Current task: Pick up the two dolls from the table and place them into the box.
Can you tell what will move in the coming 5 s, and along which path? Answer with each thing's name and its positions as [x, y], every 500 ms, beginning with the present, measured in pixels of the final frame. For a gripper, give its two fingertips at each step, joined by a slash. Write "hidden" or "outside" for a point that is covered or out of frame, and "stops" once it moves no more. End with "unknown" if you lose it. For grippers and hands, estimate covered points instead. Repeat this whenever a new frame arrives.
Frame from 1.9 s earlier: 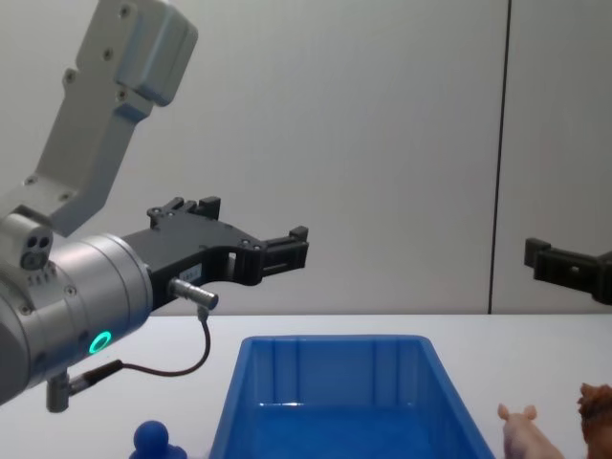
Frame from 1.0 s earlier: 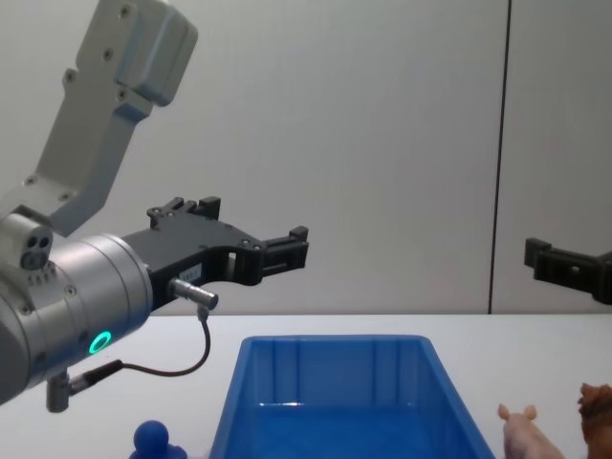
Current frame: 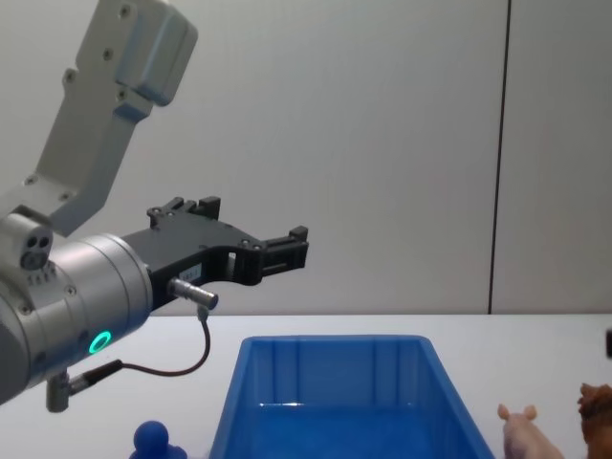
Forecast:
brown toy lion: [607, 433] [607, 433] [607, 433] [606, 428] [602, 403] [584, 351] [516, 318] [407, 376] [342, 411] [321, 423] [321, 423]
right gripper: [610, 342]/[610, 321] outside outside outside outside [580, 394]/[602, 385] [512, 337]/[548, 327] [409, 342]/[451, 329] [382, 335]/[439, 317] [427, 330]/[500, 308] [476, 389]/[552, 365]

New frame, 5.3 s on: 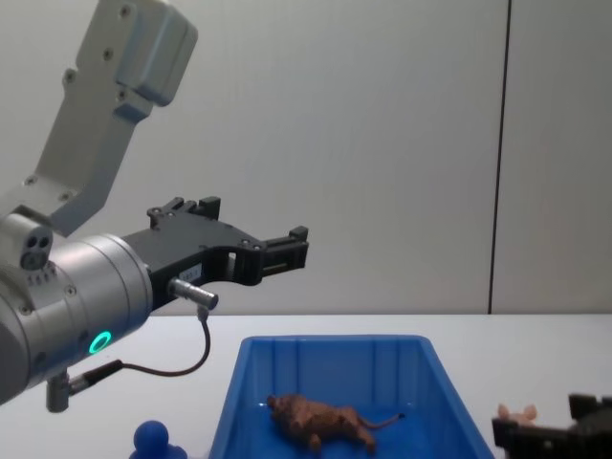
pink toy pig: [531, 445] [531, 444] [534, 439] [531, 402] [497, 310] [404, 390] [410, 435] [412, 452] stops
left gripper: [212, 203]/[300, 232] [212, 203]/[300, 232] [212, 203]/[300, 232] [212, 203]/[300, 232] [212, 203]/[300, 232] [212, 203]/[300, 232] [212, 203]/[300, 232] [212, 203]/[300, 232] [207, 204]/[294, 235] [171, 232]/[258, 267] [132, 287]/[218, 326]
right gripper: [501, 431]/[579, 406] [515, 457]/[586, 453] [530, 456]/[579, 454] [526, 427]/[565, 417] [491, 334]/[530, 323] [396, 317]/[438, 305] [386, 335]/[451, 316] [435, 341]/[507, 317] [491, 338]/[564, 313] [512, 337]/[584, 311] [518, 337]/[591, 310]

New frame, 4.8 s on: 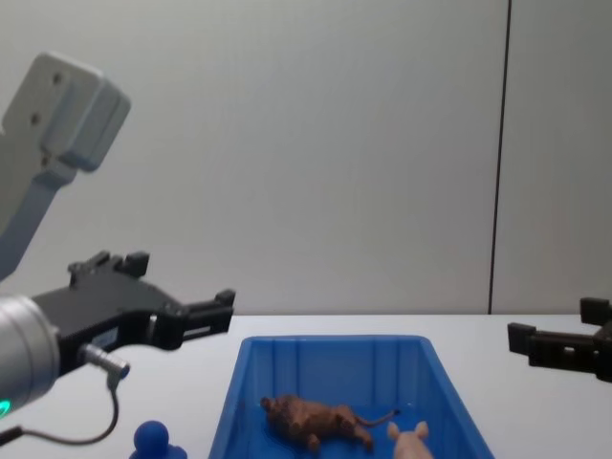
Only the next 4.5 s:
blue rubber toy: [157, 450] [157, 450] [157, 450] [157, 450] [159, 450] [160, 452] [163, 381] [220, 289] [318, 413] hidden
left gripper: [140, 258]/[227, 297] [121, 331]/[206, 369] [121, 382]/[204, 419] [124, 410]/[206, 445] [137, 429]/[201, 453] [142, 435]/[192, 450] [149, 360]/[190, 373] [208, 269]/[244, 280] [280, 238]/[348, 260] [289, 219]/[367, 245]

